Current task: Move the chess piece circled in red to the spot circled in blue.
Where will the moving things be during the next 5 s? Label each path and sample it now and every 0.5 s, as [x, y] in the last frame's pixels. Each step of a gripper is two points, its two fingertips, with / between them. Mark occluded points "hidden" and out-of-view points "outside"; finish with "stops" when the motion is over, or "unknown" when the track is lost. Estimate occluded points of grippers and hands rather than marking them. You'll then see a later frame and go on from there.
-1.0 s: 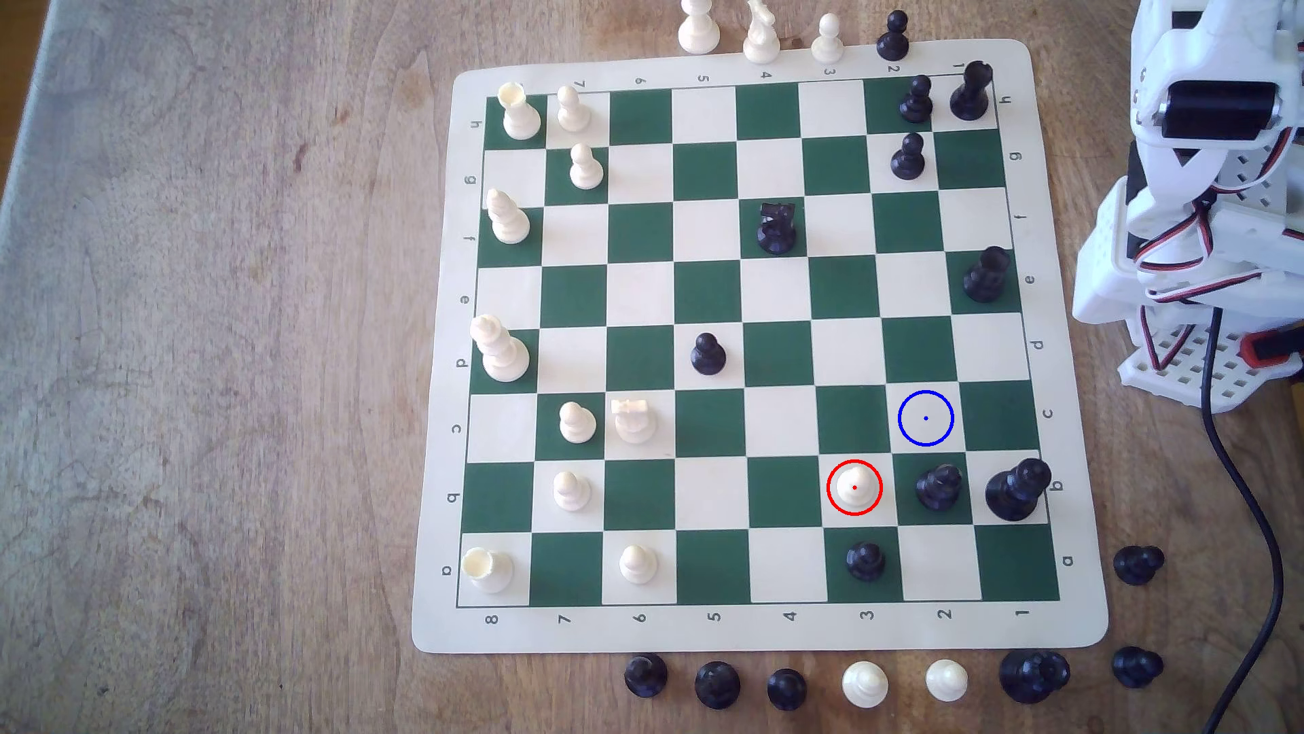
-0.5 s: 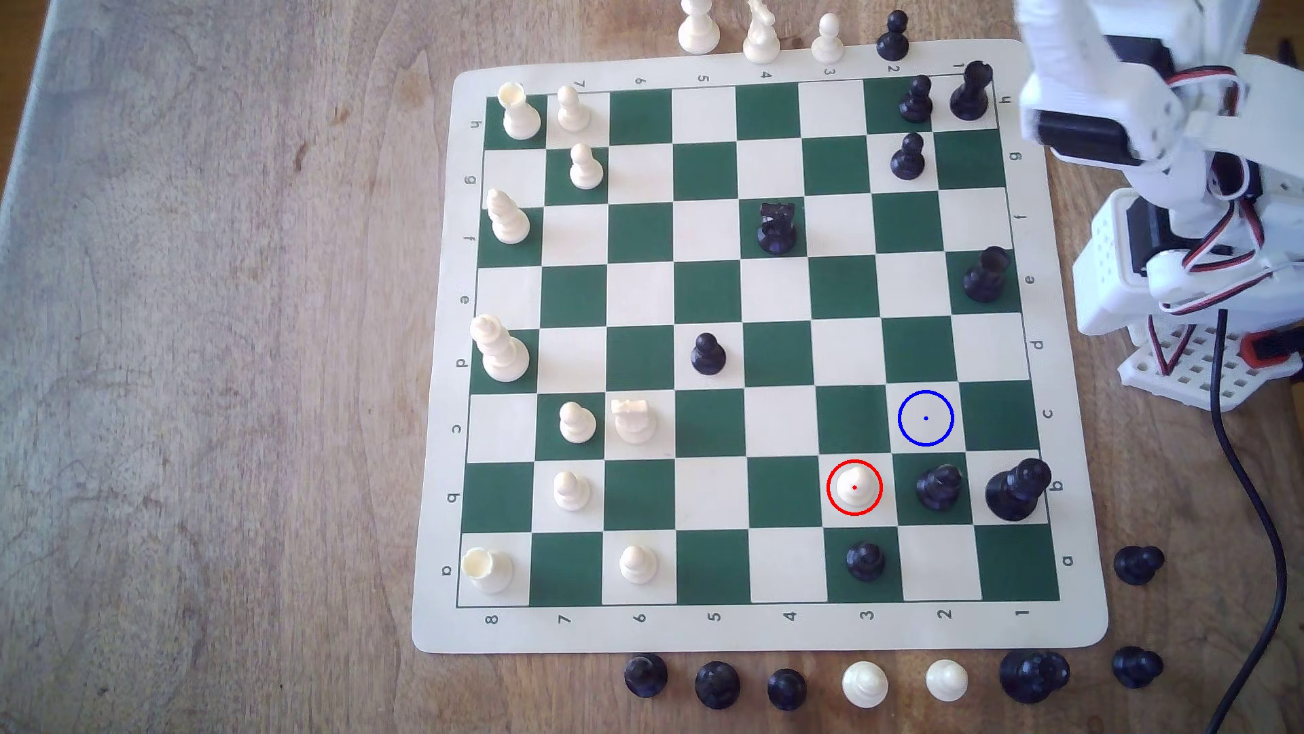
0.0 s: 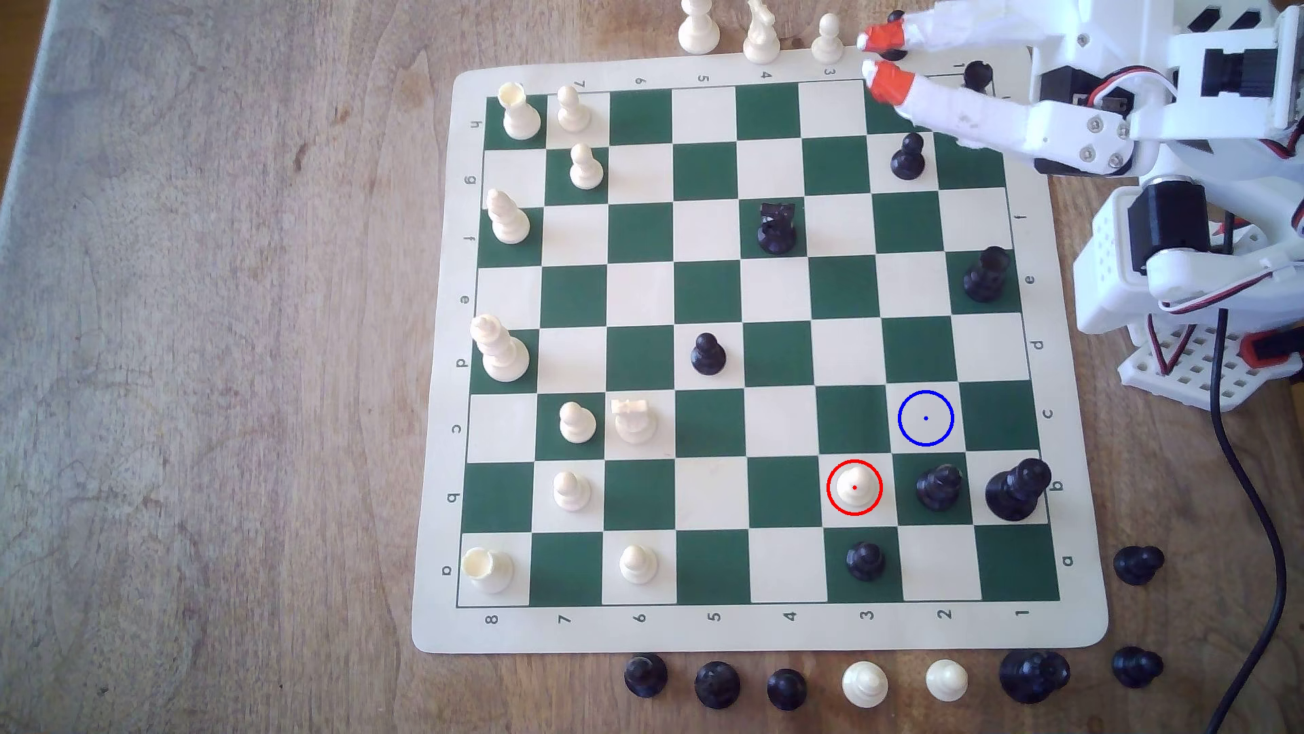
gripper: [833, 73]/[833, 79] [778, 184]/[788, 222] [830, 344]/[869, 396] [859, 442]/[900, 482] [847, 478]/[878, 507] [841, 484]/[866, 507] [838, 474]/[862, 496] [838, 476]/[861, 498] [836, 478]/[855, 496] [842, 479]/[861, 496] [852, 474]/[863, 484]

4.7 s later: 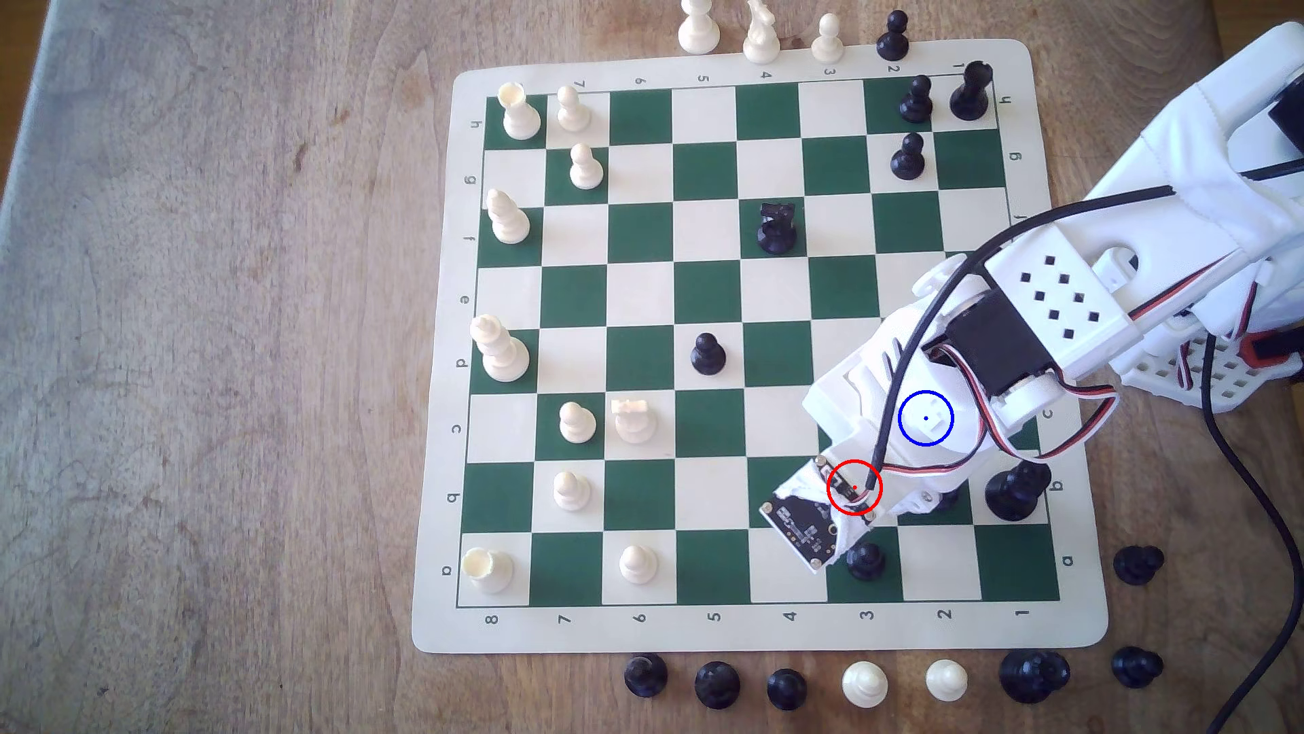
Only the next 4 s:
gripper: [845, 478]/[861, 492] [858, 469]/[868, 478] [846, 424]/[855, 434] [932, 392]/[941, 402] [924, 405]/[933, 414] [921, 409]/[929, 419] [919, 411]/[928, 420] [921, 411]/[929, 421] [924, 390]/[954, 426]

